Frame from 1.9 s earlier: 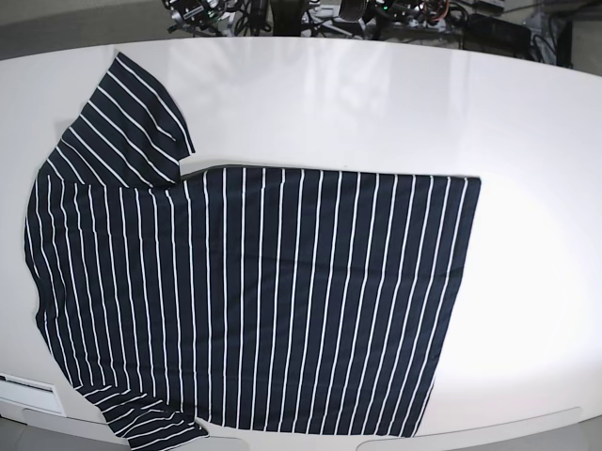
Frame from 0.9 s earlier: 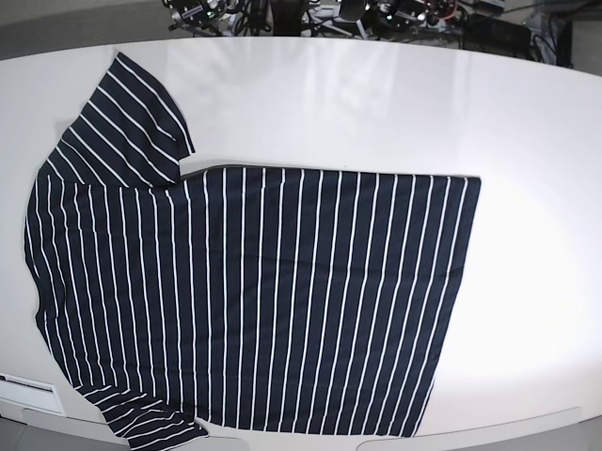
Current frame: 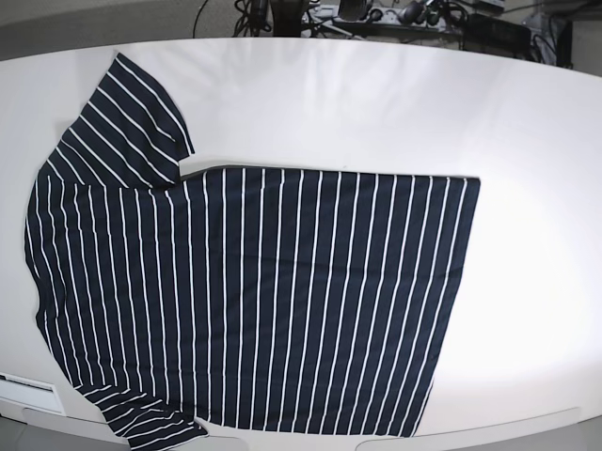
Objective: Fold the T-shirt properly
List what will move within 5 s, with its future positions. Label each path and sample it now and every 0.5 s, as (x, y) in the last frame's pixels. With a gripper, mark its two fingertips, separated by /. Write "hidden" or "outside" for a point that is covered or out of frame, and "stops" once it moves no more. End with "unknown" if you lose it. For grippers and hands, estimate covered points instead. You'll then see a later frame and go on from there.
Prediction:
navy T-shirt with white stripes: (239, 286) (239, 286) (239, 286) (239, 286) (239, 286) (239, 286) (237, 287) (236, 288) (236, 289) (247, 280) (253, 245)
robot's left gripper: outside (424, 6)/(423, 6) (422, 35)/(422, 34) (435, 101)/(434, 100) (469, 151)/(469, 151) (467, 159)/(466, 129) (440, 178)/(444, 150) (427, 178)/(427, 176) (427, 180)/(428, 178) (441, 177)/(441, 175) (450, 132)/(450, 130)
robot's right gripper: outside outside (147, 25)/(145, 26) (125, 70)/(124, 71) (171, 83)/(170, 84) (176, 82)/(175, 83) (178, 80)/(176, 81) (185, 69)/(157, 89) (179, 91)/(151, 108) (143, 108)/(140, 110) (101, 80)/(98, 82)

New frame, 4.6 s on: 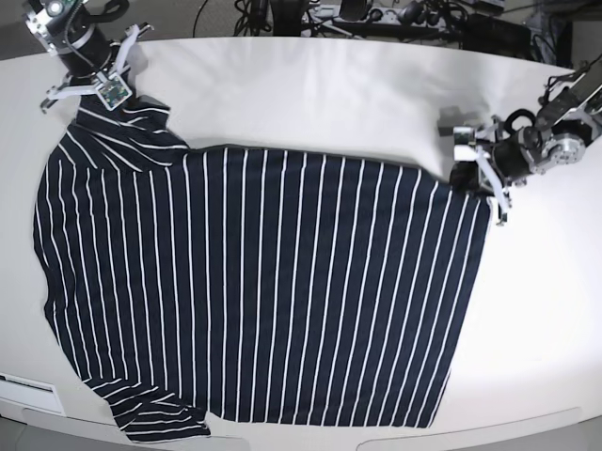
navy T-shirt with white stripes: (249, 278) (254, 237) (259, 195) (258, 216) (257, 238) (255, 243) (254, 245) (254, 247) (254, 250) (254, 249) (251, 243)
robot's left gripper: (448, 168)/(448, 166) (450, 121)/(450, 119) (462, 56)/(462, 54) (443, 137)/(443, 135) (434, 192)/(434, 190) (437, 235)/(437, 233) (443, 229)/(443, 227) (437, 191)/(437, 189) (442, 236)/(437, 212) (447, 250)/(446, 250) (406, 231)/(406, 231)
robot's right gripper: (132, 110)/(129, 112) (102, 65)/(99, 67) (102, 18)/(100, 20) (70, 115)/(67, 117) (73, 187)/(70, 189) (108, 205)/(106, 208) (115, 243)/(113, 246) (87, 252)/(84, 255) (82, 263)/(62, 279) (71, 272)/(70, 273) (94, 208)/(93, 209)

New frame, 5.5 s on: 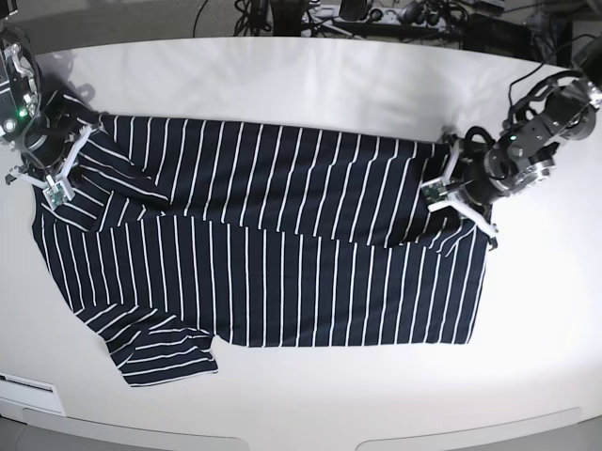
navy T-shirt with white stripes: (247, 235) (256, 200) (257, 177) (256, 157) (252, 153) (248, 153) stops
robot's left gripper: (426, 199)/(425, 198) (439, 133)/(439, 132) (443, 133)/(443, 133) (442, 85)/(442, 84) (456, 103)/(456, 103) (467, 144)/(467, 143) (483, 198)/(483, 198) (524, 281)/(523, 281) (480, 258)/(459, 252) (487, 259)/(466, 258) (453, 250)/(446, 250)
robot's right gripper: (91, 161)/(90, 162) (87, 137)/(86, 137) (87, 107)/(85, 108) (95, 74)/(94, 75) (87, 78)/(86, 78) (73, 75)/(71, 77) (60, 135)/(39, 148) (35, 156)/(13, 167) (35, 156)/(13, 167) (36, 158)/(13, 169) (37, 161)/(15, 172)

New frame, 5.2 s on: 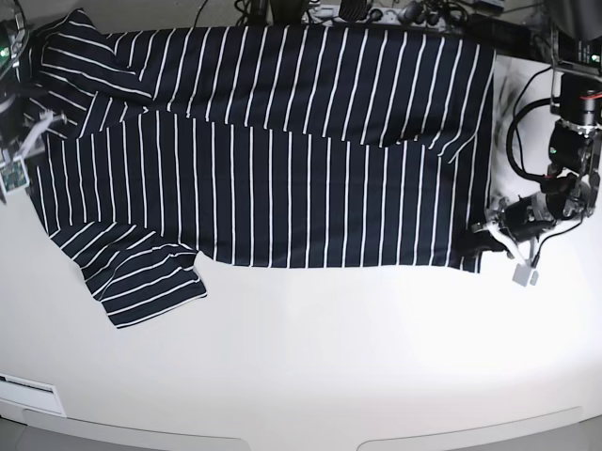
navy T-shirt with white stripes: (246, 153) (249, 153) (249, 153) (249, 153) (260, 175) (268, 191) (266, 183) (262, 172) (257, 157) (255, 151) (253, 149)
robot's left gripper: (458, 249)/(457, 249) (461, 249)/(460, 249) (461, 248)/(460, 248) (461, 248)/(460, 248) (471, 269)/(470, 269) (474, 303)/(474, 303) (462, 270)/(461, 269) (466, 262)/(465, 262) (499, 240)/(498, 240) (503, 211)/(502, 211) (504, 192)/(504, 192)
robot's right gripper: (38, 188)/(14, 198) (31, 281)/(10, 276) (79, 276)/(64, 267) (119, 269)/(105, 265) (115, 291)/(113, 291) (120, 342)/(118, 343) (100, 287)/(99, 288) (107, 250)/(106, 252) (84, 234)/(83, 236) (85, 185)/(83, 186) (80, 167)/(79, 168)

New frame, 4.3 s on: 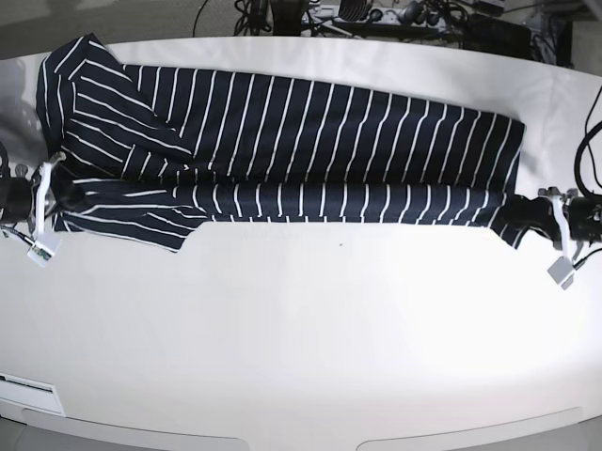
navy T-shirt with white stripes: (256, 151) (254, 149) (251, 148) (249, 146) (237, 156) (224, 166) (214, 174) stops
robot's left gripper: (502, 223)/(501, 222) (504, 196)/(504, 195) (506, 169)/(495, 156) (530, 206)/(512, 194) (541, 229)/(522, 217) (553, 235)/(535, 230) (553, 212)/(538, 215) (504, 211)/(491, 215) (473, 181)/(462, 186) (443, 177)/(432, 178) (405, 187)/(395, 189)
robot's right gripper: (88, 201)/(86, 203) (82, 178)/(81, 180) (90, 169)/(75, 186) (97, 217)/(96, 218) (132, 173)/(131, 173) (84, 190)/(82, 190) (57, 216)/(28, 216) (51, 226)/(23, 228) (42, 235)/(14, 237) (35, 235)/(7, 238) (35, 235)/(7, 238)

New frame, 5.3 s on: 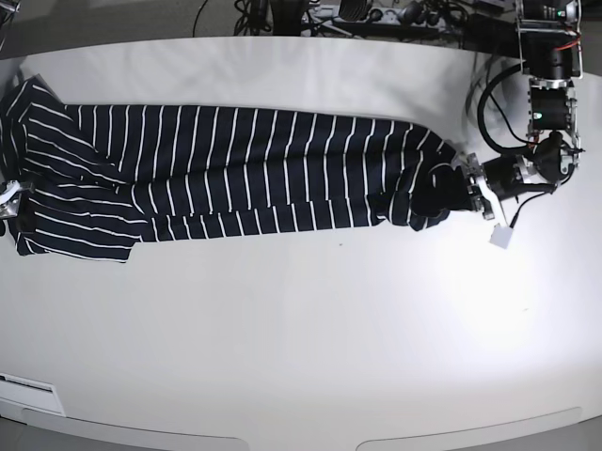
navy T-shirt with white stripes: (210, 175) (215, 172) (241, 172) (242, 171) (243, 171) (243, 172) (238, 172) (214, 174) (194, 175) (183, 176) (184, 176)
robot's left gripper: (398, 189)/(397, 189) (433, 211)/(431, 211) (462, 221)/(461, 220) (461, 214)/(459, 213) (464, 211)/(461, 210) (464, 210)/(462, 209) (456, 218)/(455, 217) (390, 220)/(389, 220) (278, 229)/(277, 228) (240, 219)/(239, 217) (255, 244)/(253, 243)
robot's right gripper: (35, 235)/(7, 238) (52, 243)/(44, 248) (90, 206)/(89, 206) (84, 186)/(83, 187) (87, 186)/(86, 186) (78, 216)/(77, 216) (84, 193)/(83, 194) (87, 193)/(86, 193) (89, 192)/(88, 193) stops

